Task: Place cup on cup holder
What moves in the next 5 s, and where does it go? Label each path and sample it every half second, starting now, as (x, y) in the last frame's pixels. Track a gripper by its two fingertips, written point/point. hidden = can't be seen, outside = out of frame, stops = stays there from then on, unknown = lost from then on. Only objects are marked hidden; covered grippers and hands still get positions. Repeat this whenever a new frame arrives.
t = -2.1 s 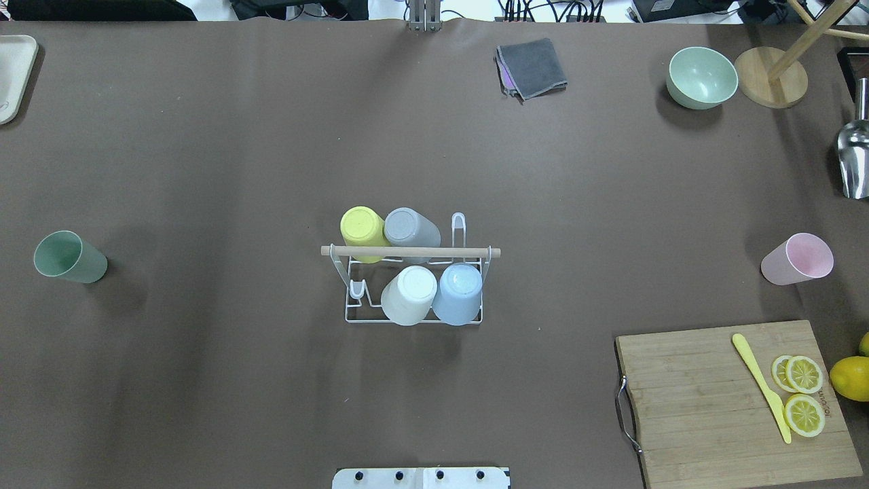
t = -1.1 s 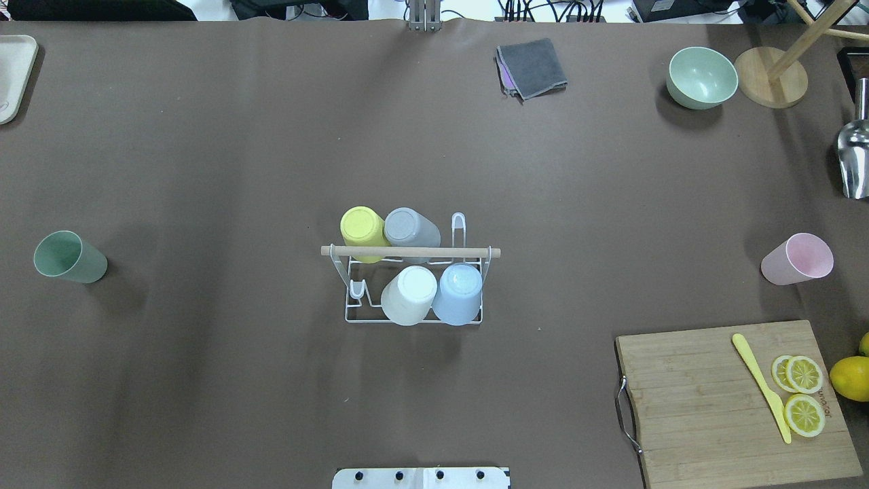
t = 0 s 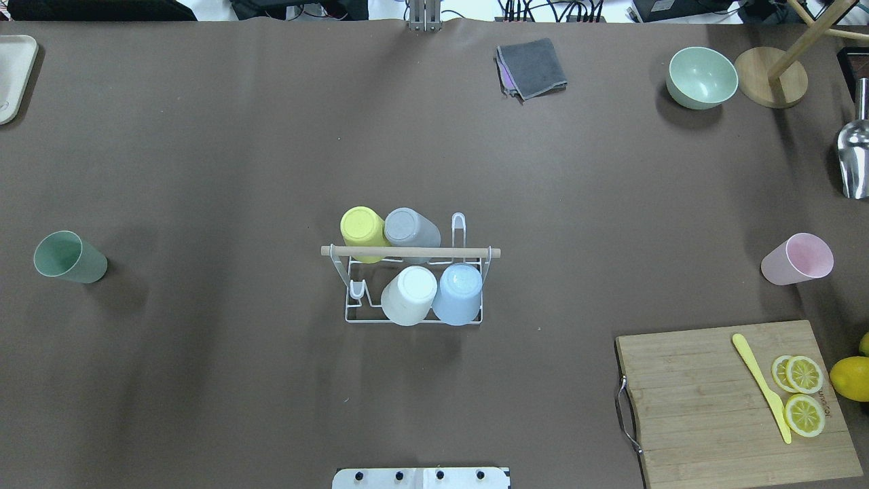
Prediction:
robot's left gripper: outside outside outside outside outside/(28, 140) (26, 153)/(73, 165) (59, 170)/(104, 182) (88, 190)/(132, 203) (88, 199)/(133, 215) (85, 214)/(128, 231) (80, 220)/(122, 237)
robot's right gripper: outside (855, 187)/outside (802, 181)/(857, 187) (773, 179)/(827, 184) (775, 196)/(825, 195) (771, 206)/(821, 205) (767, 219)/(815, 216) (766, 231)/(812, 227) (765, 237)/(812, 234) (761, 243)/(807, 240) (759, 249)/(806, 245)

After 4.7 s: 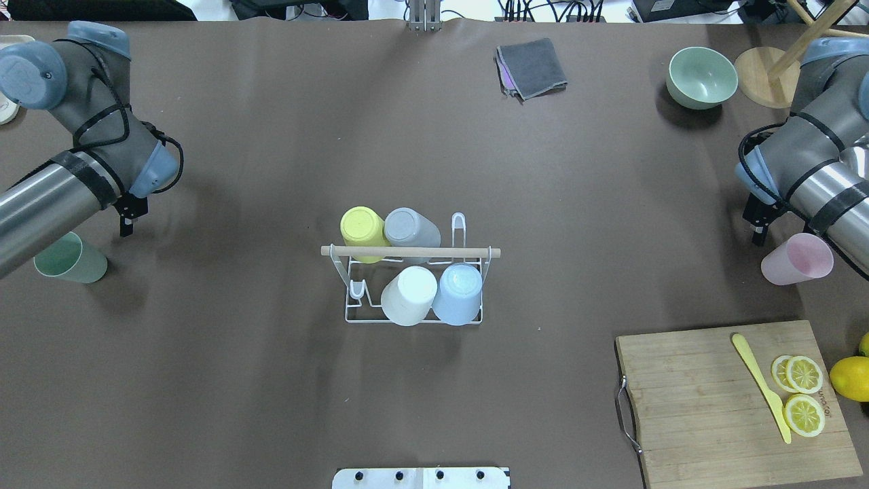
pink cup: (797, 259) (797, 259) (797, 259) (797, 259) (797, 259) (805, 249) (813, 238) (805, 228) (770, 220) (735, 211) (724, 191)
robot's left gripper: (83, 217)/(125, 233) (79, 224)/(122, 240) (77, 234)/(119, 251) (73, 238)/(113, 255) (71, 236)/(112, 253) (68, 236)/(108, 254) (69, 243)/(110, 262) (67, 248)/(106, 267) (64, 249)/(103, 268) stops
robot's right gripper: (759, 246)/(806, 242) (761, 251)/(808, 247) (762, 255)/(809, 251) (762, 263)/(807, 259) (764, 266)/(806, 262) (767, 267)/(801, 264) (779, 247)/(811, 245) (789, 226)/(819, 225) (754, 216)/(781, 218) (704, 207)/(722, 215) (687, 208)/(698, 217)

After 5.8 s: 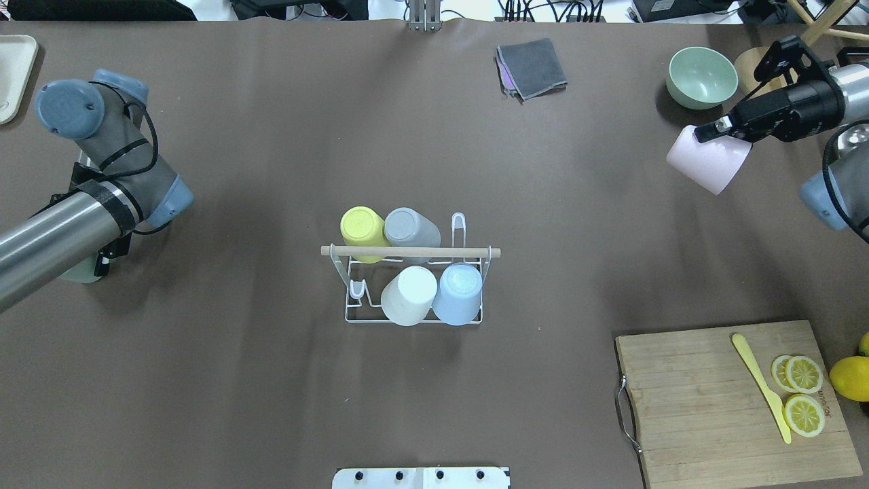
pink cup: (710, 158) (698, 145) (685, 132) (672, 120) (630, 135) (580, 150) (543, 162) (514, 170) (493, 184) (479, 203) (464, 221)
green cup: (68, 258) (55, 250) (43, 243) (30, 235) (6, 217) hidden hidden hidden hidden hidden hidden
robot's left gripper: (61, 254)/(99, 273) (64, 261)/(92, 275) (48, 256)/(76, 271) (27, 235)/(55, 250) outside/(18, 231) outside outside outside outside outside outside
robot's right gripper: (693, 138)/(682, 155) (724, 95)/(691, 114) (727, 95)/(686, 94) (681, 115)/(643, 93) (638, 141)/(606, 109) (587, 159)/(559, 125) (546, 173)/(523, 135) (520, 186)/(500, 146) (490, 201)/(469, 160) (469, 225)/(448, 186) (461, 234)/(440, 195)

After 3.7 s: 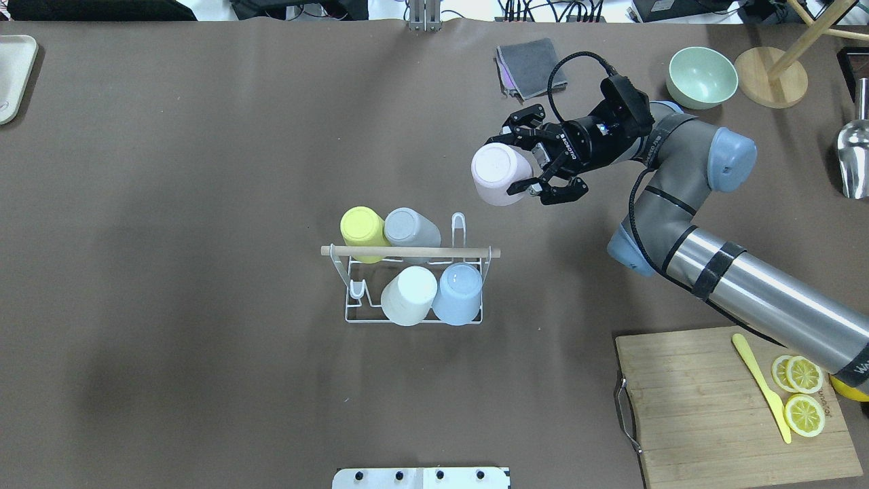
pink cup: (501, 174) (487, 192) (472, 211) (458, 229) stops
green cup: hidden hidden hidden hidden hidden hidden hidden (135, 189) (180, 162) (258, 181) (298, 228)
robot's left gripper: outside outside outside outside outside outside (59, 190)/(87, 210) (136, 177)/(161, 195) (182, 146)/(205, 167) (264, 154)/(294, 179) (298, 216)/(333, 244)
robot's right gripper: (505, 191)/(484, 150) (479, 212)/(458, 172) (463, 230)/(442, 191) (464, 233)/(441, 191) (492, 211)/(465, 157) (553, 191)/(526, 141) (624, 204)/(586, 167) (676, 173)/(632, 154) (708, 152)/(662, 157) (749, 124)/(712, 144) (773, 118)/(756, 140)

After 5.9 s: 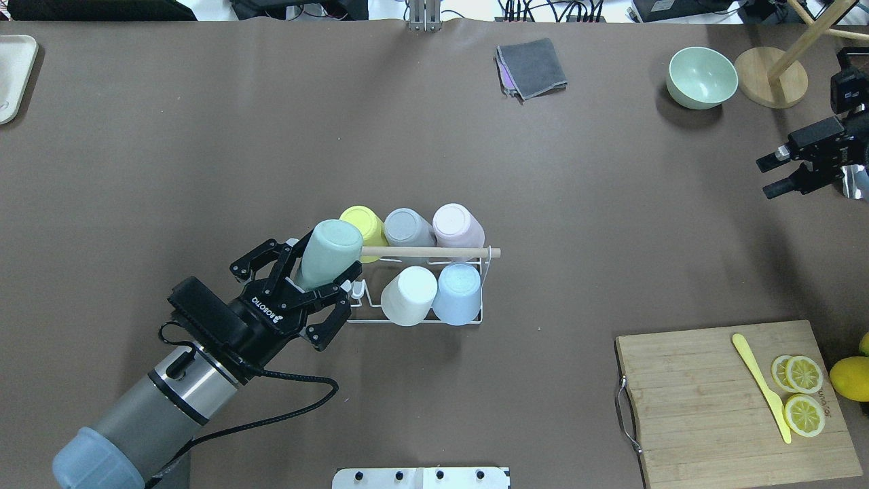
green cup: (327, 259) (339, 262) (347, 264) (353, 267) (358, 273) (357, 277) (355, 277) (355, 276) (354, 276) (358, 283) (361, 289)
robot's left gripper: (321, 235)/(357, 265) (332, 240)/(367, 268) (339, 241)/(375, 269) (346, 244)/(381, 272) (349, 252)/(384, 281) (349, 257)/(383, 286) (346, 252)/(381, 281) (345, 251)/(380, 280) (346, 254)/(381, 283) (337, 255)/(382, 293) (333, 251)/(381, 290)
robot's right gripper: (758, 169)/(765, 193) (791, 191)/(809, 209) (815, 210)/(843, 220) (838, 219)/outside (845, 219)/outside (852, 219)/outside (858, 218)/outside outside outside (865, 213)/outside outside

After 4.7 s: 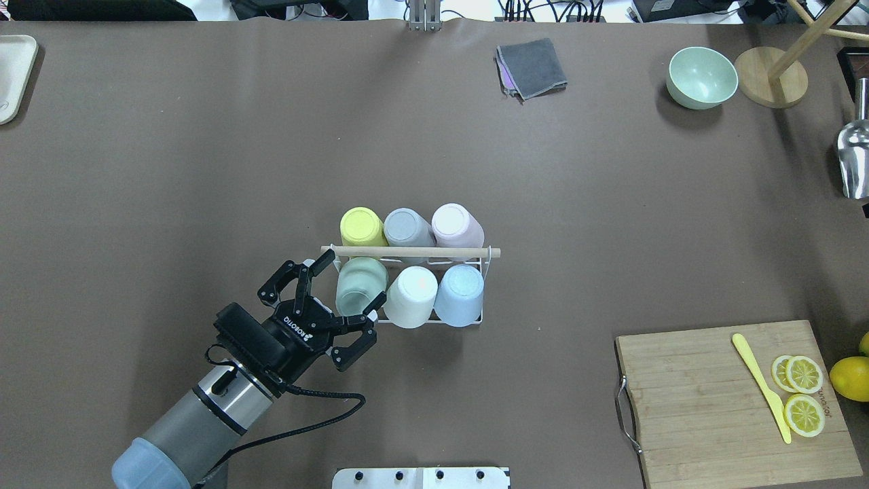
robot's left gripper: (335, 255)/(382, 294) (329, 239)/(377, 279) (317, 184)/(364, 228) (272, 90)/(312, 139) (184, 57)/(227, 97) (60, 112)/(110, 138) outside outside outside stops

